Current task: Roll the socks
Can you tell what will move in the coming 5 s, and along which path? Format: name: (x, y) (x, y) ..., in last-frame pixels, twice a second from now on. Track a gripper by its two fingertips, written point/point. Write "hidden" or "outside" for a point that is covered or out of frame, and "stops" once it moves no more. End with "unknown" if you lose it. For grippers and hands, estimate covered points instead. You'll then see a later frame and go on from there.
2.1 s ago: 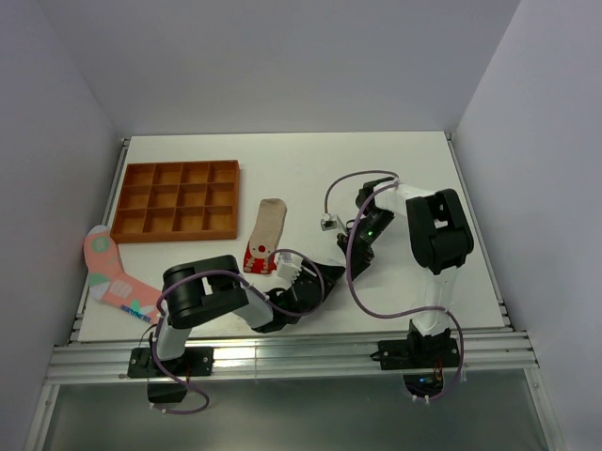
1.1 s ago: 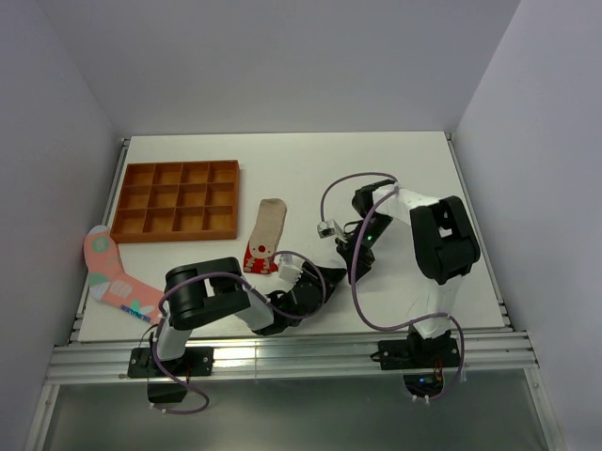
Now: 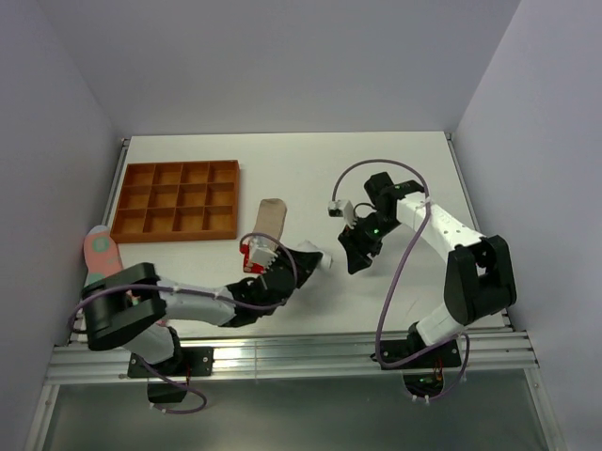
white rolled sock: (316, 256) (236, 201) (222, 203) (222, 206) (222, 205) (223, 202) (224, 202) (224, 204) (224, 210) (226, 224) (225, 230)
robot's left gripper: (314, 257)/(319, 252) (235, 206)/(238, 198) (220, 207)/(223, 199) (220, 211)/(222, 202) (220, 210)/(222, 202) (219, 208)/(223, 199) (219, 208)/(225, 201) (220, 208)/(226, 202) (220, 213)/(227, 208) (226, 237)/(232, 232) (225, 236)/(231, 231)
robot's right gripper: (349, 272)/(355, 259) (356, 255)/(363, 243) (357, 255)/(364, 243) (359, 255)/(365, 244) (360, 256)/(367, 244) stops

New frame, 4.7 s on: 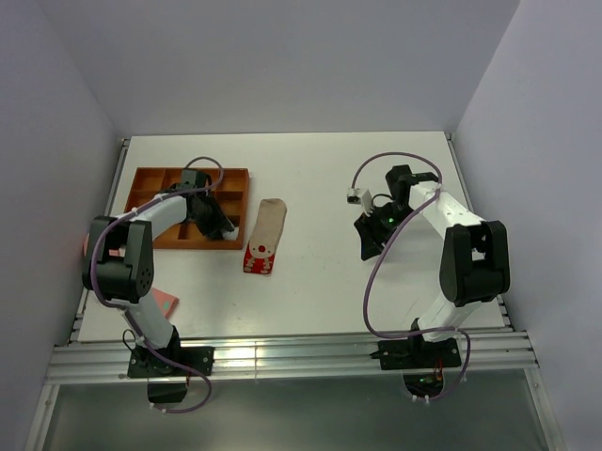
robot's left gripper: (225, 237)/(232, 232) (224, 236)/(231, 231) (211, 236)/(227, 225) (204, 229)/(222, 218) (194, 196)/(210, 181) (194, 206)/(206, 192) (194, 214)/(205, 202) (198, 212)/(210, 201) (203, 216)/(215, 205) (215, 240)/(226, 231) (240, 262)/(250, 256)
robot's right gripper: (363, 258)/(369, 248) (365, 257)/(372, 247) (365, 257)/(372, 246) (364, 249)/(371, 238) (324, 252)/(328, 233) (282, 276)/(282, 257) (257, 268)/(257, 248) (255, 273)/(255, 255) (258, 273)/(259, 257) (265, 268)/(265, 261) (281, 276)/(282, 265)

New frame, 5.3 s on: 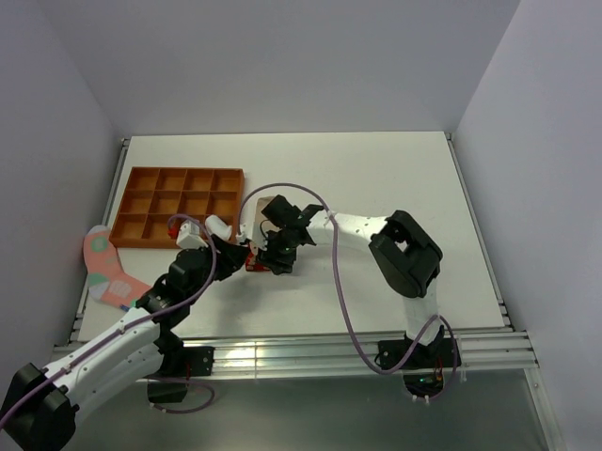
beige and red reindeer sock: (263, 234) (264, 234) (264, 234) (264, 233) (274, 242) (287, 252) (295, 257) (295, 257) (296, 256) stops
robot's left gripper: (238, 254)/(248, 248) (234, 245)/(245, 239) (217, 228)/(227, 220) (215, 231)/(226, 223) (217, 236)/(228, 228) (244, 260)/(252, 258) (273, 270)/(285, 274) (288, 270)/(299, 278) (287, 279)/(298, 286) (292, 280)/(295, 281) (299, 281)/(299, 281)
robot's right gripper: (276, 274)/(277, 258) (271, 268)/(274, 249) (261, 274)/(262, 254) (261, 270)/(261, 255) (273, 274)/(273, 269) (302, 295)/(302, 293) (299, 289)/(299, 287) (299, 288)/(299, 287) (300, 286)/(300, 285) (301, 286)/(301, 284) (306, 287)/(307, 284)

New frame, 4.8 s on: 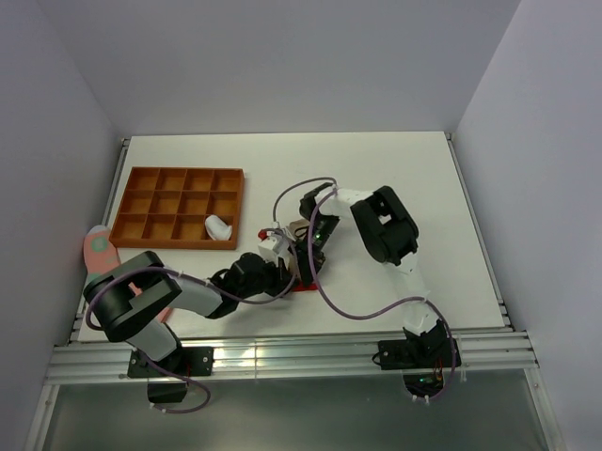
beige and red reindeer sock: (301, 256) (299, 259) (297, 263) (295, 270) (295, 274) (293, 275) (293, 275) (293, 275) (293, 275) (293, 273) (296, 269)
robot's left gripper: (298, 281)/(298, 281) (299, 281)/(299, 281) (297, 291)/(297, 291) (292, 299)/(292, 299) (289, 304)/(289, 304) (287, 306)/(287, 306) (286, 306)/(286, 306) (286, 306)/(286, 306) (285, 307)/(285, 307) (285, 307)/(285, 307) (290, 286)/(291, 286)
robot's right gripper: (304, 288)/(305, 287) (307, 272)/(309, 266) (329, 256)/(333, 250) (318, 293)/(317, 283) (305, 318)/(302, 308) (296, 312)/(293, 302) (295, 314)/(292, 303) (296, 316)/(293, 305) (294, 317)/(291, 306) (291, 307)/(290, 305) (296, 289)/(296, 287)

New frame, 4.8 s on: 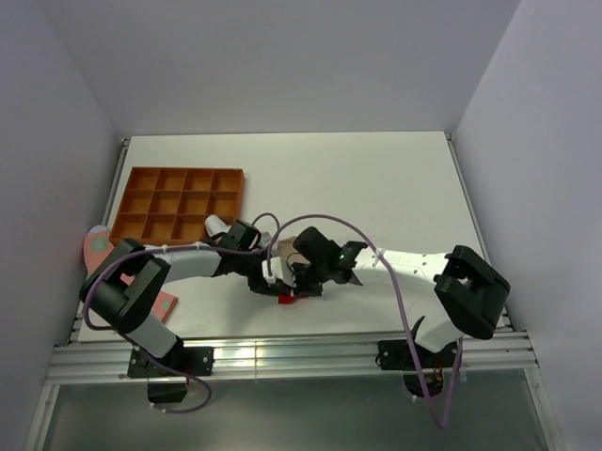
beige and red reindeer sock: (293, 270) (301, 269) (309, 270) (316, 272) (322, 271) (323, 271) (324, 270) (325, 269) (330, 268) (337, 270) (338, 272)
robot's left gripper: (287, 294)/(288, 293) (297, 288)/(297, 288) (290, 280)/(297, 276) (282, 267)/(283, 267) (307, 275)/(311, 278) (323, 284)/(328, 289) (320, 288)/(326, 294) (327, 290)/(328, 292) (333, 291)/(333, 291) (336, 294)/(336, 294) (339, 295)/(339, 295)
robot's right gripper: (294, 295)/(294, 292) (304, 293)/(304, 291) (314, 297)/(314, 296) (320, 295)/(320, 294) (326, 294)/(326, 294) (327, 294)/(327, 293) (328, 293)/(328, 292) (330, 291)/(330, 290) (334, 286)/(335, 284) (342, 263)/(345, 260) (362, 255)/(366, 251)

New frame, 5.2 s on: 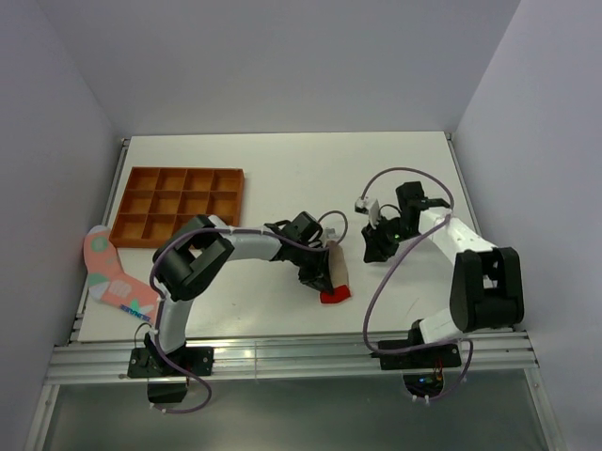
beige and red reindeer sock: (335, 272) (321, 275) (305, 278) (300, 279) (300, 279) (303, 278) (307, 277) (310, 277) (311, 278) (313, 278) (316, 277)
robot's left gripper: (332, 294)/(332, 294) (318, 299)/(318, 299) (298, 302)/(298, 302) (296, 303)/(296, 303) (295, 304)/(295, 304) (298, 301)/(298, 301) (306, 294)/(307, 294) (307, 291)/(311, 289) (296, 281)/(302, 281) (301, 282)/(311, 288) (310, 287)/(320, 295)
robot's right gripper: (364, 260)/(367, 255) (346, 283)/(346, 272) (324, 298)/(321, 286) (308, 313)/(303, 301) (304, 312)/(300, 301) (307, 302)/(307, 300) (317, 294)/(317, 293) (322, 294)/(322, 294) stops

